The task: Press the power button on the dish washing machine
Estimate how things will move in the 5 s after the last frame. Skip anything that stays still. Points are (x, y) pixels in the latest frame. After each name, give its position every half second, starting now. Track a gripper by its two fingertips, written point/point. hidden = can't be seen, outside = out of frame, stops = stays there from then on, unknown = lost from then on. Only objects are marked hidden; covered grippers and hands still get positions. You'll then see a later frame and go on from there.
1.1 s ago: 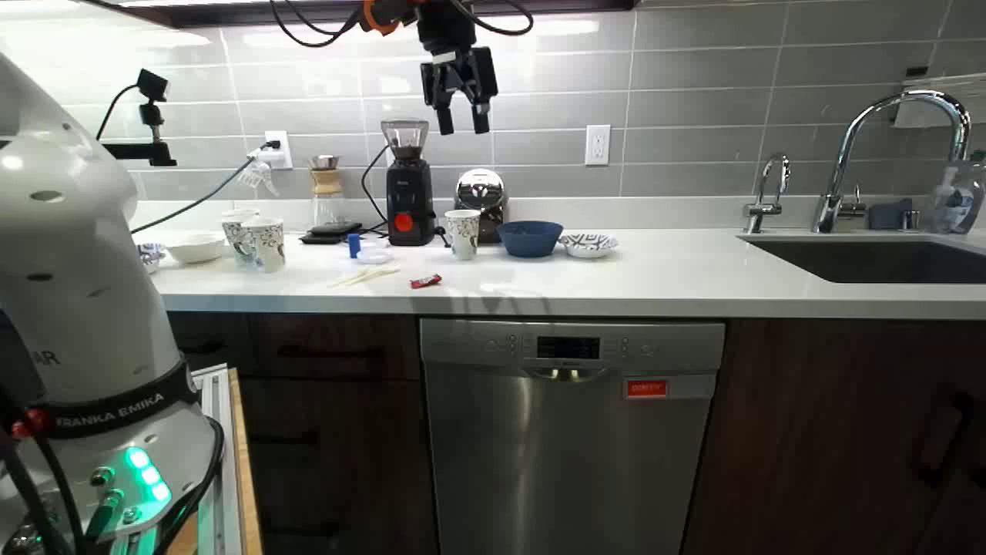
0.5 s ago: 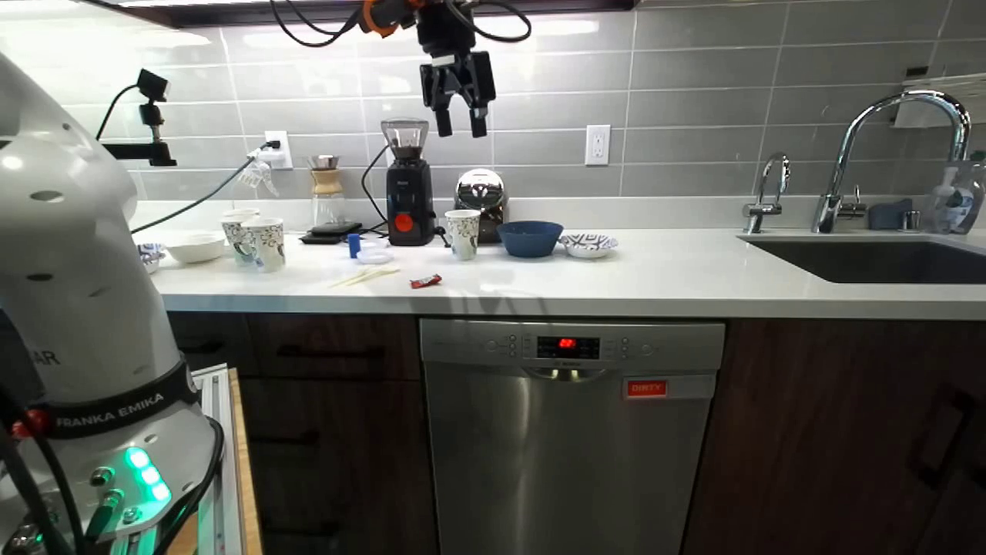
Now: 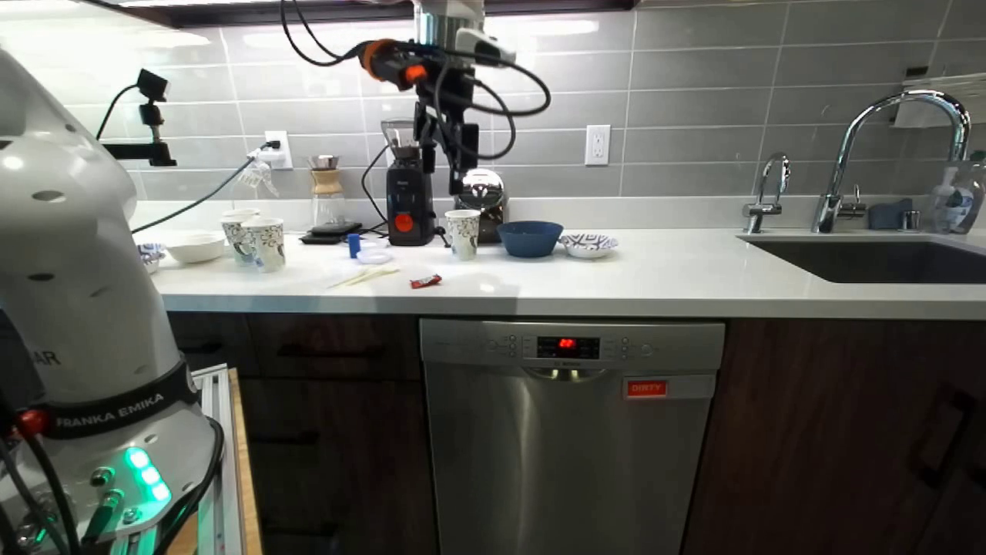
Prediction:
gripper: (456, 195)/(431, 176) (470, 266)/(448, 232) (491, 329)/(469, 292) (491, 330)/(470, 294) (499, 344)/(483, 303) (499, 362)/(493, 341) (512, 362)/(512, 362) (519, 361)/(519, 361) stops

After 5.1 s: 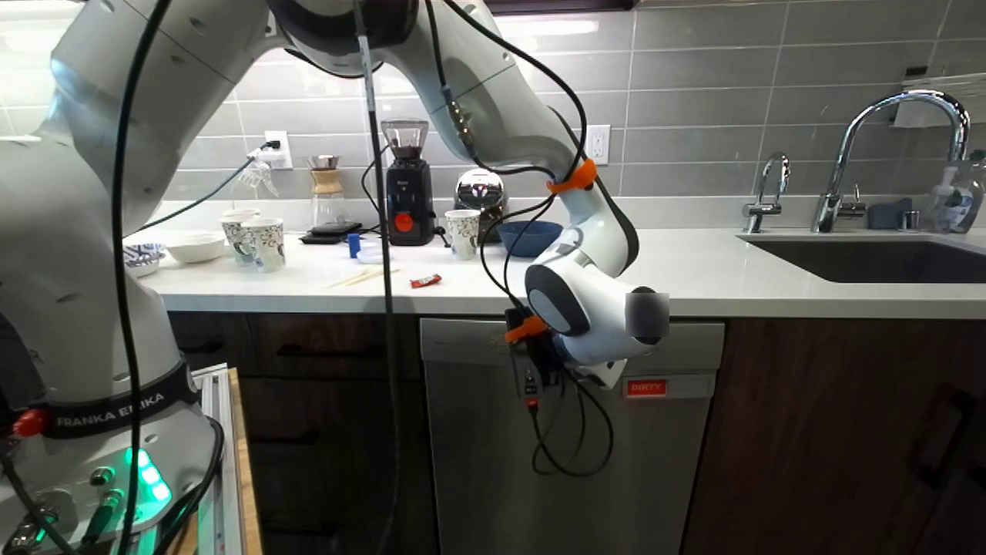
gripper: (523, 360)/(523, 359) (523, 359)/(523, 359) (523, 360)/(523, 359) (523, 363)/(522, 363) (523, 355)/(523, 355) (532, 306)/(532, 305) (556, 303)/(541, 282) (554, 305)/(518, 277) stops

